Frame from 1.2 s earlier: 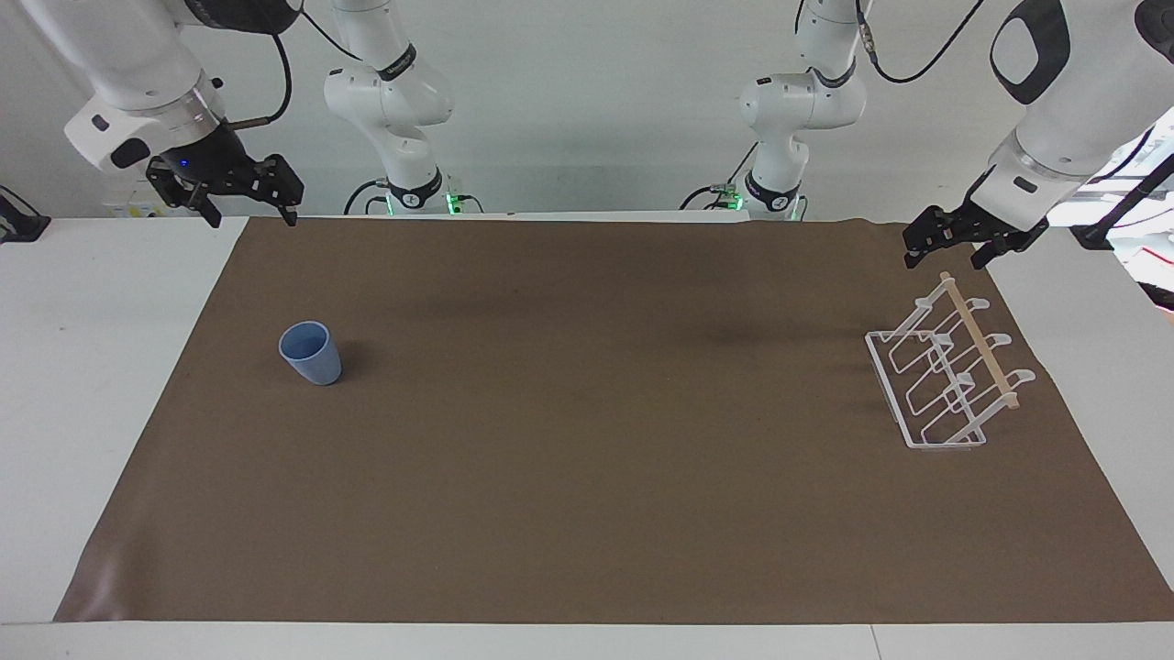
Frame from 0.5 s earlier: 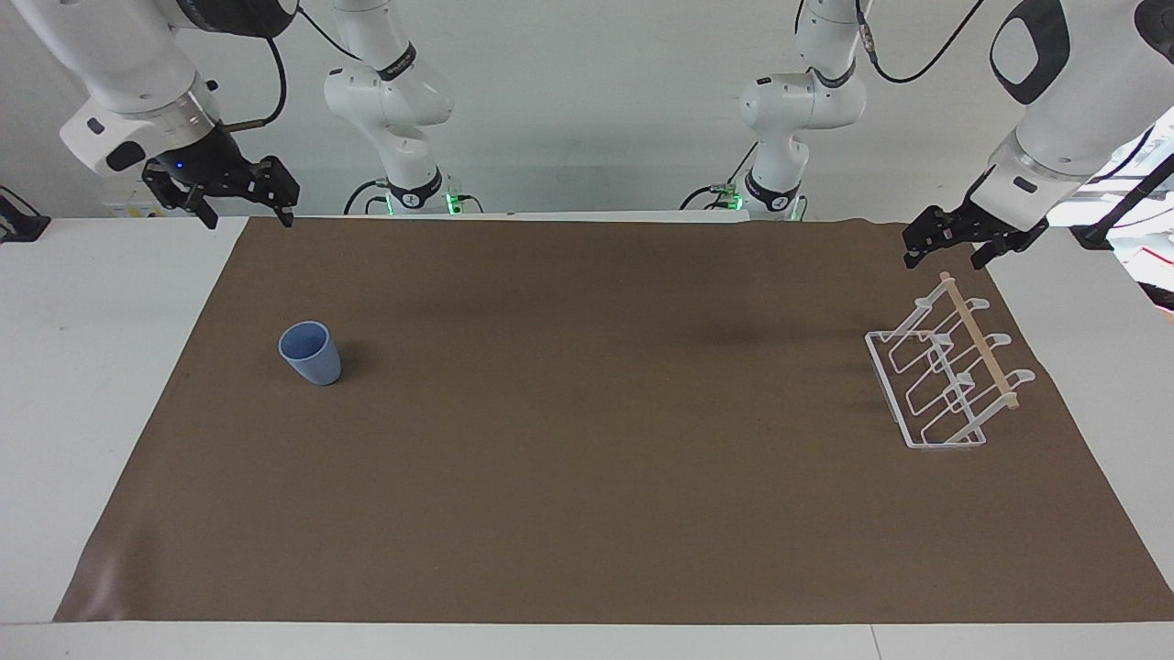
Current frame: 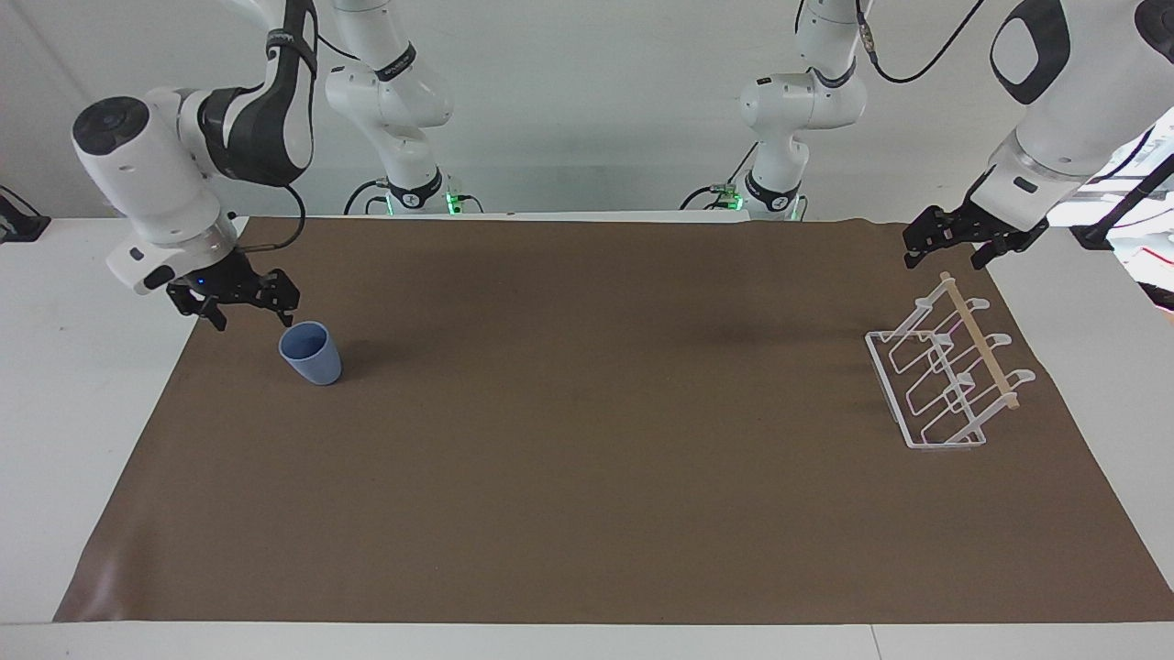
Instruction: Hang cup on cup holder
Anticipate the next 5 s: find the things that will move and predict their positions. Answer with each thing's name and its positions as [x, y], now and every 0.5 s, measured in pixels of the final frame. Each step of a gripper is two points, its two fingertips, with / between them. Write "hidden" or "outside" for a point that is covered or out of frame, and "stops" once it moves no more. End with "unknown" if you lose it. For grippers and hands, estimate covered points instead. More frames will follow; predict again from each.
blue cup: [310, 354] [310, 354] [310, 354] [314, 347] [403, 317] [509, 291] [636, 276] [683, 262] [694, 257] [697, 255] [745, 270]
robot's left gripper: [913, 262]/[976, 262] [913, 262]/[976, 262] [913, 262]/[976, 262] [913, 262]/[976, 262] [921, 262]/[983, 260] [870, 291]/[912, 265] [790, 295]/[793, 253] [714, 270]/[711, 223] [698, 280]/[701, 233] [674, 276]/[684, 241] [677, 277]/[688, 243]
robot's right gripper: [225, 323]/[287, 320] [254, 349]/[309, 343] [264, 356]/[305, 350] [293, 353]/[296, 353] [379, 330]/[382, 329] [499, 303]/[501, 301] [621, 288]/[622, 287] [676, 268]/[677, 267] [680, 265]/[681, 264] stops

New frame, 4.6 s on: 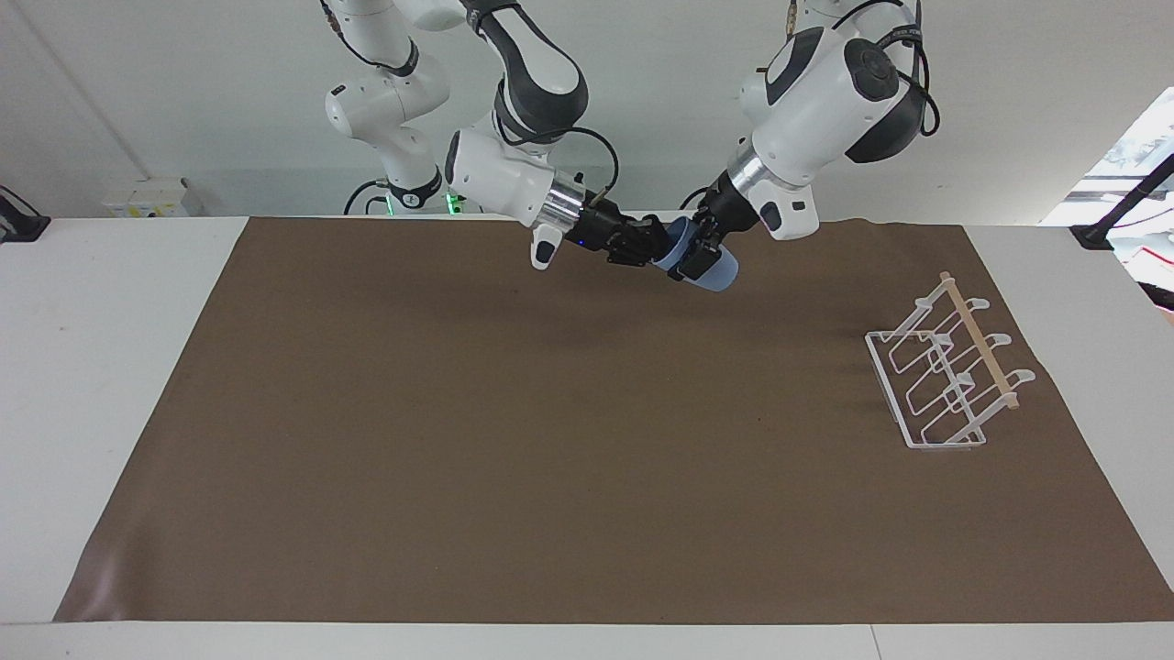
blue cup: [697, 255] [762, 276] [836, 297] [929, 327] [1003, 357] [994, 362] [981, 366] [956, 381] [941, 390] stops
robot's left gripper: [674, 276]/[684, 242] [692, 282]/[702, 248] [830, 323]/[837, 286] [953, 364]/[968, 318] [995, 385]/[1002, 335] [991, 389]/[991, 339] [991, 392]/[984, 344] [987, 396]/[977, 350] [988, 407]/[974, 353] [1018, 378]/[995, 322] [1042, 322]/[1041, 258]
robot's right gripper: [681, 264]/[682, 263] [674, 267]/[688, 259] [556, 304]/[589, 279] [373, 337]/[423, 322] [252, 260]/[322, 254] [226, 241]/[299, 239] stops

